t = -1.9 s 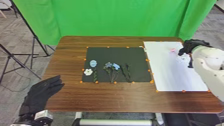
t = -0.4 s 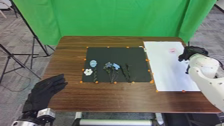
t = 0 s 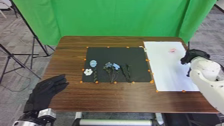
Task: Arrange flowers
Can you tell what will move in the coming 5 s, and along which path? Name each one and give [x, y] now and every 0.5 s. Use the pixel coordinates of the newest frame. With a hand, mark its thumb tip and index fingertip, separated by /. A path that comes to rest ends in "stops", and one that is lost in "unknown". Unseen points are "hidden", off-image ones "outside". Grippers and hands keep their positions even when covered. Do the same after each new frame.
white ruffled flower: [183, 61] [182, 66] [180, 64] [166, 54] [140, 53] [123, 61] [125, 60] [124, 62] [124, 65] stops
right hand: [187, 63]/[182, 63] [185, 65]/[182, 64] [181, 63]/[178, 62] [168, 54]/[164, 53] [143, 54]/[140, 53] [126, 62]/[122, 61] [128, 61]/[124, 61] [128, 63]/[124, 62] [127, 65]/[123, 64] [128, 64]/[123, 63] [133, 62]/[128, 59]

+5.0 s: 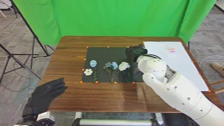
pink flower: [173, 50] hidden [173, 50] hidden hidden hidden hidden hidden hidden [148, 70] [142, 72]
right hand: [133, 62]/[128, 59] [148, 50]/[142, 49] [174, 47]/[168, 46] [175, 50]/[170, 50] [176, 53]/[171, 54] [177, 55]/[173, 57] [176, 56]/[173, 57] [170, 55]/[166, 55] [160, 59]/[156, 58] [152, 68]/[148, 67] [145, 72]/[141, 71]

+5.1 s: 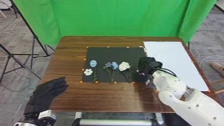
pink flower: [140, 72] [136, 74] [134, 74] [133, 74] [133, 73] [133, 72] [133, 72] stops
left hand: [69, 85]/[65, 77] [69, 85]/[66, 77] [70, 85]/[66, 77] [70, 86]/[66, 78] [70, 87]/[67, 78] [70, 87]/[67, 78] [70, 87]/[67, 79] [70, 87]/[66, 79] [67, 86]/[63, 77] [65, 84]/[60, 75] [62, 83]/[58, 74]
right hand: [143, 72]/[139, 71] [138, 74]/[134, 73] [136, 74]/[132, 73] [137, 74]/[132, 72] [137, 73]/[132, 71] [138, 72]/[133, 70] [139, 72]/[133, 70] [140, 71]/[134, 68] [150, 68]/[144, 62] [160, 66]/[154, 57] [163, 67]/[159, 56]

